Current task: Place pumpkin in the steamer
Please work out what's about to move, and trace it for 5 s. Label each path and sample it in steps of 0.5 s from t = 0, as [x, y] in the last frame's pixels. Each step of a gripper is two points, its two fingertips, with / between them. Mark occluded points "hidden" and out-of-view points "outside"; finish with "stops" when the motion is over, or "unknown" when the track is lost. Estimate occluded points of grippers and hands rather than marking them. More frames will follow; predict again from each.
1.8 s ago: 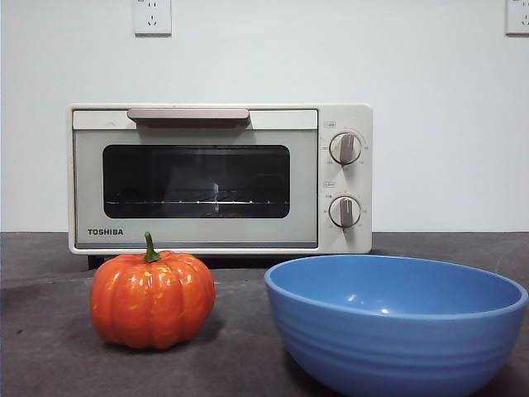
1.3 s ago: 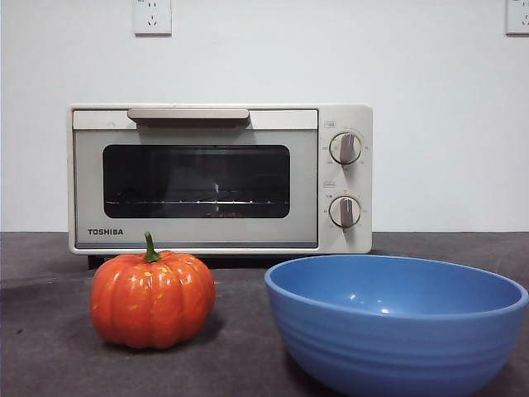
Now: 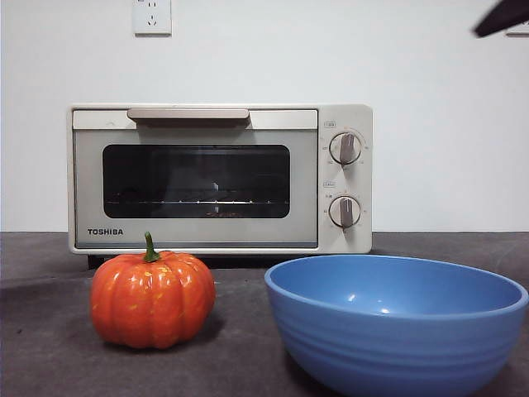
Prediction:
orange pumpkin: [152, 298] [152, 298] [152, 298] [155, 297] [156, 290] [158, 209] [269, 77] [367, 235] [379, 299] [379, 311] [379, 311]
right black gripper: [438, 0]/[476, 33] [202, 20]/[260, 84] [96, 199]/[182, 205] [100, 300]/[191, 269] [103, 308]/[189, 271] [107, 215]/[192, 193] [224, 71]/[303, 79] [320, 246]/[385, 220] [327, 308]/[391, 279] [323, 227]/[383, 215] [365, 78]/[429, 99]

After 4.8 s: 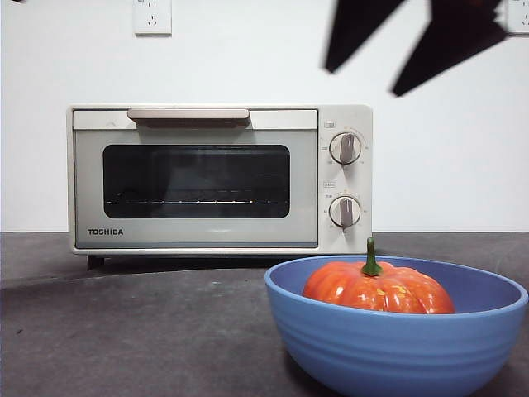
toaster oven door with glass window: [195, 179] [195, 179] [195, 179] [195, 179] [195, 179] [193, 179] [181, 194] [174, 246] [172, 269] stops
left black gripper: [17, 1]/[21, 0] [124, 42]/[128, 36] [161, 80]/[165, 75] [177, 104]/[182, 100] [189, 112]/[193, 108] [197, 113]/[202, 108] [180, 161]/[187, 158] [158, 182]/[165, 179] [156, 164]/[162, 161] [134, 66]/[141, 62] [52, 27]/[63, 20]
right black gripper: [330, 69]/[397, 93] [423, 92]/[483, 110] [433, 80]/[491, 101] [441, 69]/[498, 92] [442, 68]/[499, 91] [442, 68]/[499, 91] [442, 68]/[499, 91] [442, 68]/[500, 91] [443, 67]/[503, 94] [445, 87]/[516, 130] [419, 199]/[476, 227]

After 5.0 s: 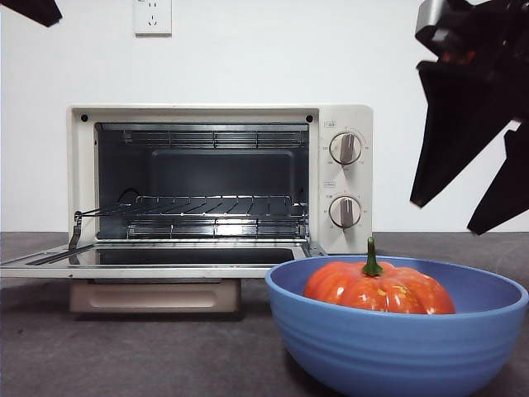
orange pumpkin: [379, 311] [379, 311] [377, 292] [316, 211] [248, 168] [222, 171] [221, 171] [230, 172] [234, 179] stops
blue bowl: [397, 326] [397, 326] [397, 308] [330, 221] [254, 174] [226, 177] [222, 176] [231, 178] [236, 184] stops
left black gripper: [49, 26]/[60, 18] [46, 22]/[57, 14] [46, 22]/[57, 14] [46, 22]/[57, 14] [45, 22]/[56, 15] [43, 24]/[54, 16] [41, 25]/[52, 17] [40, 25]/[51, 18] stops
right black gripper: [417, 204]/[474, 231] [455, 292]/[527, 304] [456, 278]/[511, 284] [397, 199]/[427, 203] [323, 160]/[334, 165] [287, 167]/[292, 173] [277, 171]/[281, 176] [282, 175]/[287, 180] [273, 175]/[291, 184] [273, 163]/[294, 171] [280, 91]/[304, 98]

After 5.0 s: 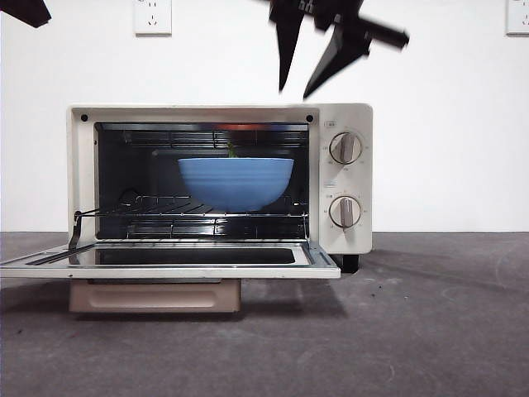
blue bowl: [236, 184] [236, 184] [236, 184] [236, 184] [236, 184] [236, 184] [237, 180] [240, 172] [241, 169] [241, 176] [241, 176]
toaster oven door with glass window: [172, 267] [172, 267] [172, 267] [172, 267] [172, 267] [172, 267] [174, 252] [179, 212] [187, 182] [196, 179] [196, 179]
left black gripper: [37, 27]/[49, 20] [36, 28]/[48, 20] [36, 28]/[48, 20] [34, 50]/[42, 43] outside [10, 266]/[19, 261] [24, 272]/[33, 267] [39, 232]/[45, 226] [57, 193]/[62, 187] [64, 167]/[68, 161] [65, 124]/[70, 118]
right black gripper: [280, 91]/[304, 98] outside [372, 0]/[395, 17] [372, 0]/[394, 16] [387, 0]/[401, 22] stops

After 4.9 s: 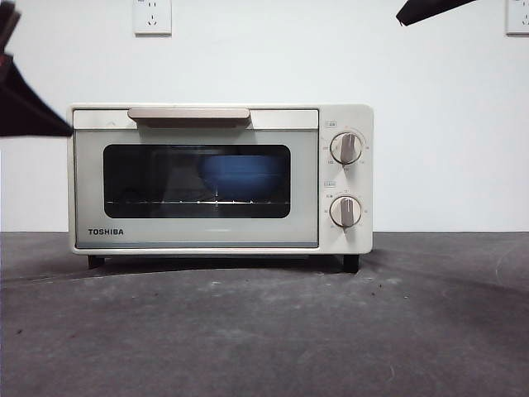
left black gripper: [69, 136]/[74, 131] [49, 75]/[55, 69] outside outside outside outside outside outside outside outside outside
right black gripper: [386, 0]/[401, 22] [388, 2]/[402, 23] [382, 1]/[397, 17] [372, 0]/[388, 8] [368, 0]/[384, 1] outside outside outside outside outside outside

